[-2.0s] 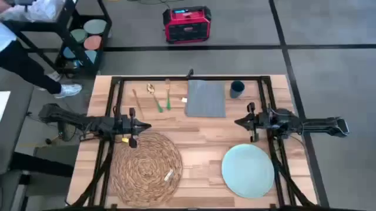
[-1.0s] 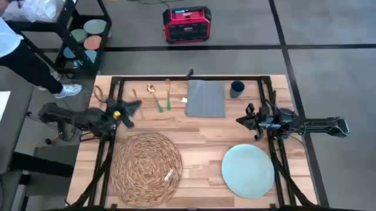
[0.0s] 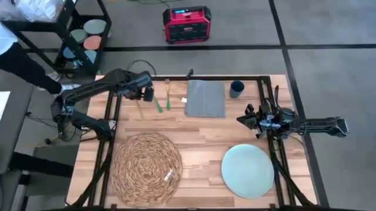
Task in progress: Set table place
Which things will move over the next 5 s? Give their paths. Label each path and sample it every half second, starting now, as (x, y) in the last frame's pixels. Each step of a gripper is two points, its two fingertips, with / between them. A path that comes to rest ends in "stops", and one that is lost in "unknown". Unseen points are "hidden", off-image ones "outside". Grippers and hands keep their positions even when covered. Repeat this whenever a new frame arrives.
left gripper: (143, 98)/(132, 98) (143, 106)/(133, 105) (143, 111)/(132, 111) (142, 109)/(132, 111) (143, 109)/(133, 111) (143, 110)/(136, 111) (141, 111)/(138, 111) (141, 114)/(139, 115) (140, 132)/(139, 132) (144, 154)/(142, 153) (149, 164)/(147, 162)
right gripper: (236, 118)/(236, 120) (235, 120)/(235, 121) (235, 120)/(235, 121) (235, 120)/(235, 121) (235, 121)/(235, 122) (236, 121)/(236, 122) (236, 121)/(236, 123) (236, 121)/(236, 123) (236, 122)/(236, 123) (236, 123)/(236, 124) (236, 126)/(236, 127)

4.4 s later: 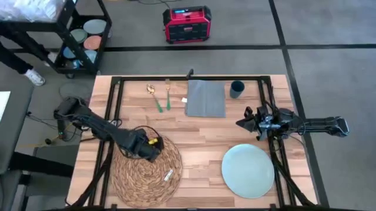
left gripper: (143, 152)/(141, 151) (148, 162)/(146, 160) (154, 171)/(152, 170) (157, 175)/(155, 174) (161, 175)/(158, 174) (163, 155)/(157, 154) (164, 120)/(155, 120) (163, 103)/(153, 104) (161, 99)/(151, 101) (158, 94)/(148, 97) (158, 97)/(151, 100)
right gripper: (236, 123)/(236, 124) (236, 125)/(236, 127) (236, 128)/(236, 130) (236, 130)/(236, 131) stops

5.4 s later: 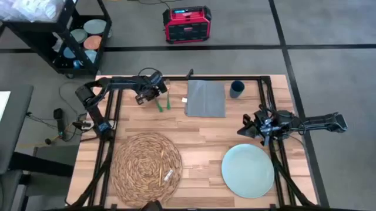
gold spoon with green handle: (156, 97) (158, 100) (163, 122) (167, 144) (172, 166) (169, 167) stops
left gripper: (157, 98)/(154, 99) (159, 100)/(156, 100) (163, 122)/(161, 122) (168, 144)/(166, 144) (173, 166)/(170, 165) (170, 166)/(168, 165) (170, 163)/(167, 163) (174, 154)/(169, 153) (179, 145)/(170, 143) (185, 97)/(176, 97) (189, 100)/(179, 101)

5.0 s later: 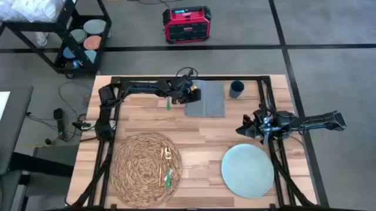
grey cloth napkin: (205, 99) (205, 99) (205, 99) (204, 99) (202, 99) (202, 99) (206, 99) (211, 101) (217, 101) (222, 100) (224, 100)
left gripper: (189, 100)/(179, 101) (186, 99)/(177, 99) (188, 101)/(179, 102) (187, 102)/(182, 103) (184, 101)/(182, 102) (187, 96)/(186, 97) (196, 96)/(195, 96) (206, 101)/(204, 101) (212, 100)/(210, 101) (217, 100)/(216, 100) (220, 100)/(216, 100)
right gripper: (236, 130)/(236, 131) (236, 130)/(236, 131) (236, 129)/(236, 130) (236, 129)/(236, 130) (235, 130)/(235, 131) (235, 130)/(235, 131) (235, 131)/(235, 132) (235, 132)/(236, 134) (236, 135)/(237, 136) (238, 138)/(238, 139) (238, 139)/(239, 140)

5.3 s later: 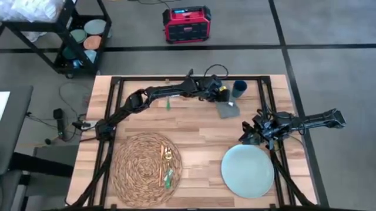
grey cloth napkin: (224, 100) (224, 100) (224, 100) (216, 103) (204, 104) stops
left gripper: (221, 100)/(214, 100) (218, 107)/(210, 107) (224, 114)/(221, 114) (210, 116)/(208, 115) (195, 115)/(192, 114) (199, 86)/(192, 84) (196, 89)/(188, 87) (195, 93)/(187, 91) (195, 94)/(186, 93) stops

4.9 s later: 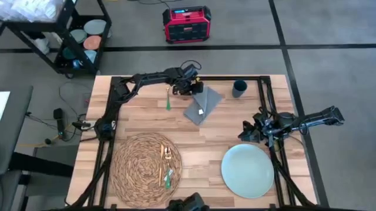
left gripper: (195, 94)/(188, 94) (192, 94)/(188, 94) (188, 92)/(183, 89) (194, 83)/(187, 81) (196, 86)/(189, 84) (196, 92)/(190, 90) (197, 96)/(191, 94) (195, 95)/(192, 94) (201, 98)/(200, 98) (214, 96)/(212, 96) (216, 100)/(214, 100)

